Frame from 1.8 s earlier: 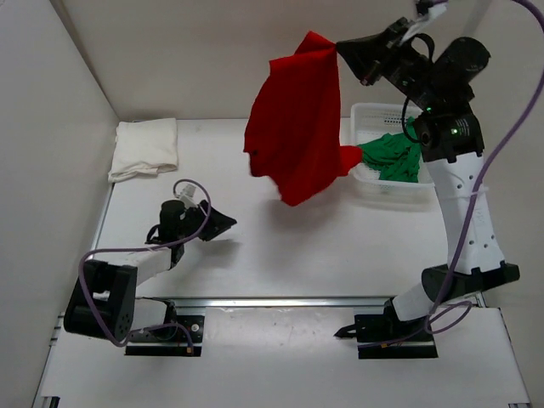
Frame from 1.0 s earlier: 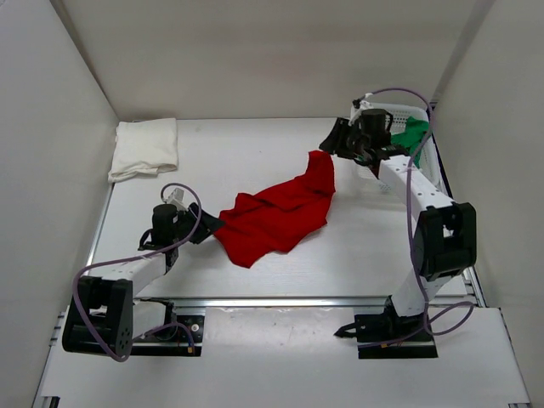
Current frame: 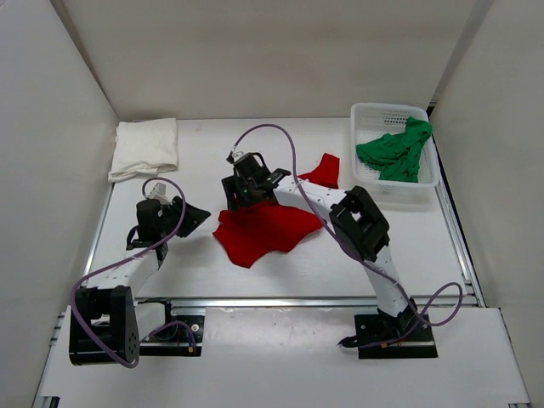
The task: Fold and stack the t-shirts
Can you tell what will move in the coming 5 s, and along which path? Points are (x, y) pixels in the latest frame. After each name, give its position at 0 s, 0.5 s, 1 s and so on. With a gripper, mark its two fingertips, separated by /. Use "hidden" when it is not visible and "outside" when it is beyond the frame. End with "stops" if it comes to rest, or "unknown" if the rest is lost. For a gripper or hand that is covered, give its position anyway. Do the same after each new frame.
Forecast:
red t-shirt: (277, 212) (291, 208) (305, 207) (310, 206) (288, 191) (278, 196) (272, 200) stops
robot's left gripper: (203, 219)/(209, 213) (206, 219)/(213, 213) (235, 217)/(247, 211) (268, 221)/(270, 221) (212, 112)/(212, 112) (179, 132)/(181, 129) (195, 175)/(201, 169) (198, 202)/(203, 192) (195, 196)/(197, 187) (194, 194)/(195, 186) (187, 182)/(187, 182)
robot's right gripper: (229, 208)/(241, 203) (258, 211)/(258, 211) (354, 197)/(354, 197) (353, 222)/(353, 222) (322, 106)/(322, 106) (346, 167)/(346, 167) (339, 187)/(350, 190) (305, 229)/(305, 229) (297, 233)/(297, 233) stops

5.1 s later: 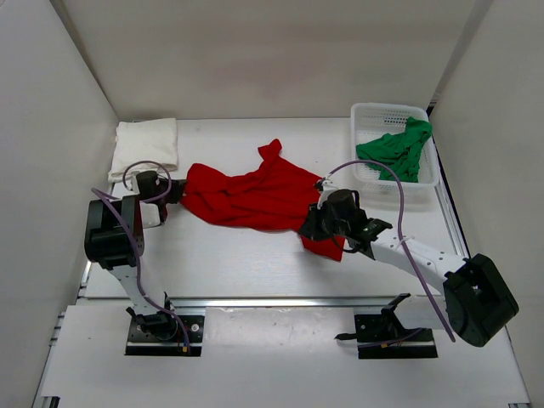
robot's left gripper: (185, 182)/(186, 180) (185, 193)/(186, 188) (181, 198)/(183, 191) (178, 199)/(179, 193) (177, 202)/(179, 196) (181, 196)/(182, 193) (177, 188)/(177, 188) (162, 195)/(164, 188) (173, 199)/(175, 192) (173, 195)/(174, 193) (170, 178)/(170, 178)
robot's right gripper: (299, 231)/(299, 231) (299, 230)/(300, 230) (299, 230)/(299, 230) (298, 231)/(298, 231) (298, 230)/(298, 230) (297, 230)/(298, 230) (297, 231)/(298, 231) (297, 231)/(298, 231) (297, 231)/(297, 231) (299, 230)/(299, 230) (326, 212)/(332, 213)

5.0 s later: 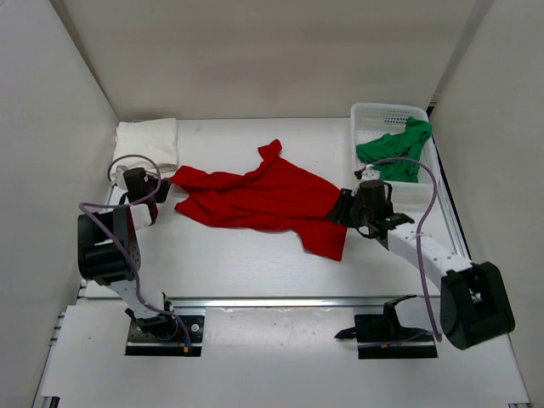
red t-shirt: (268, 201) (271, 201) (272, 202) (272, 198) (272, 205) (270, 221) (269, 226) (266, 227) (266, 227) (269, 222) (272, 218)
robot's left gripper: (170, 180)/(170, 180) (179, 193)/(179, 193) (191, 210)/(191, 210) (188, 203)/(188, 203) (176, 183)/(176, 183) (177, 203)/(177, 203) (188, 207)/(188, 207) (171, 220)/(171, 220) (172, 219)/(172, 218) (173, 222)/(173, 222) (189, 211)/(189, 211)
robot's right gripper: (326, 215)/(333, 216) (284, 132)/(297, 132) (272, 147)/(279, 147) (268, 137)/(268, 137) (295, 139)/(295, 139) (321, 277)/(333, 276) (328, 243)/(332, 243) (302, 228)/(306, 227) (297, 232)/(303, 231) (295, 237)/(301, 235) (300, 227)/(300, 227)

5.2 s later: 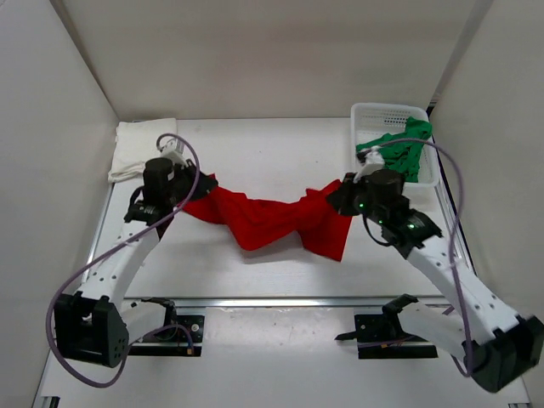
red t-shirt: (274, 216) (284, 182) (272, 171) (265, 177) (271, 169) (270, 170) (270, 171) (271, 177) (272, 187) (271, 189) (270, 180)
robot's left gripper: (214, 181)/(214, 181) (138, 111)/(138, 111) (168, 127)/(168, 127) (164, 85)/(164, 85) (180, 187)/(180, 187) (182, 195)/(182, 195) (188, 201)/(188, 201) (186, 206)/(186, 206) (180, 224)/(180, 224) (174, 221)/(174, 221) (179, 199)/(179, 199)
robot's right gripper: (327, 197)/(327, 197) (377, 120)/(377, 120) (345, 106)/(345, 106) (340, 51)/(340, 51) (331, 211)/(339, 213) (325, 239)/(333, 241) (321, 224)/(325, 226) (335, 232)/(335, 232) (343, 264)/(343, 264) (353, 240)/(353, 240) (343, 173)/(343, 173)

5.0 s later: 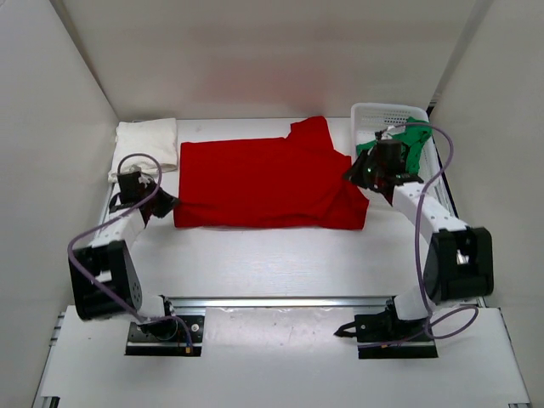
red t-shirt: (270, 180) (270, 175) (270, 174) (270, 174) (267, 175) (266, 175) (268, 179) (271, 192) (272, 201) stops
white plastic basket: (394, 148) (394, 148) (394, 148) (395, 148) (404, 145) stops
green t-shirt: (396, 151) (396, 151) (396, 151) (397, 151) (405, 148) stops
robot's left gripper: (179, 201)/(179, 201) (180, 187)/(181, 186) (178, 203)/(183, 196) (185, 220)/(185, 218) (177, 218)/(177, 218) (182, 217)/(182, 217) (183, 218)/(183, 218) (178, 244)/(179, 244) (183, 231)/(192, 224) (246, 238)/(251, 237) (242, 243)/(247, 242)
robot's right gripper: (344, 175)/(344, 175) (337, 152)/(337, 152) (340, 160)/(340, 160) (339, 162)/(342, 163) (364, 166)/(369, 168) (356, 213)/(364, 217) (357, 213)/(357, 213) (364, 245)/(364, 246) (356, 216)/(358, 217) (315, 226)/(323, 227) (310, 226)/(315, 227)

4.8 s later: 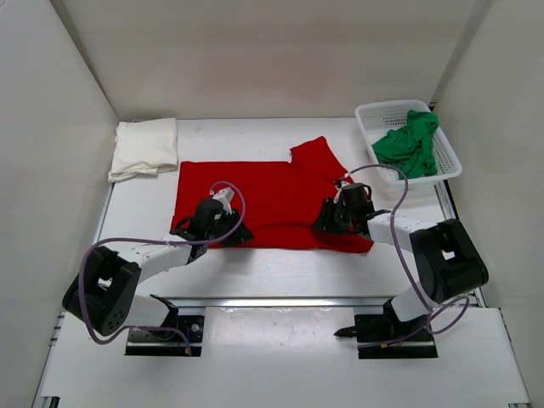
red t-shirt: (272, 201) (272, 201) (272, 201) (271, 205) (269, 214) stops
robot's left gripper: (248, 237)/(254, 236) (237, 244)/(242, 243) (238, 239)/(243, 238) (238, 238)/(242, 237) (228, 255)/(233, 252) (197, 185)/(198, 184) (162, 179)/(170, 172) (172, 178)/(177, 174) (174, 175)/(174, 175) (171, 171)/(176, 168) (168, 176)/(177, 171)
robot's right gripper: (311, 227)/(316, 229) (310, 220)/(310, 220) (290, 193)/(297, 193) (336, 238)/(336, 238) (333, 248)/(338, 250) (308, 231)/(308, 231) (304, 246)/(304, 246) (302, 248)/(302, 248) (300, 222)/(302, 222) (297, 196)/(300, 196) (306, 186)/(309, 186)

